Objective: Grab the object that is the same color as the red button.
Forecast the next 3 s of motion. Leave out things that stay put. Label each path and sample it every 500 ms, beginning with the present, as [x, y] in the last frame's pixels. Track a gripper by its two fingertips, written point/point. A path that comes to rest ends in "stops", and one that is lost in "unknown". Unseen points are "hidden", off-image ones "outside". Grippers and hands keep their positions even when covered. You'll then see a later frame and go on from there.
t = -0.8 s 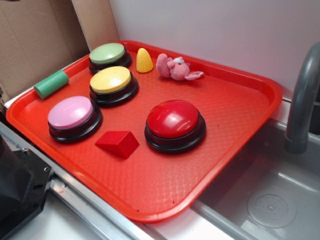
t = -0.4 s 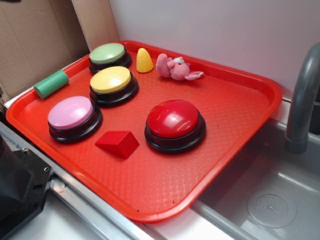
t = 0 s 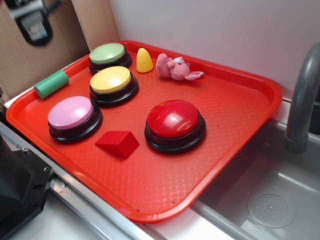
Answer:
red triangular block: [118, 143] [118, 143] [118, 143] [118, 147] [123, 147] [114, 132] [97, 78]
robot's right gripper: [41, 12]/[47, 29] [95, 55]/[78, 86] [122, 97]/[98, 124] [129, 135]/[102, 162] [138, 134]/[119, 160] [124, 131]/[112, 153] [105, 74]/[109, 94]

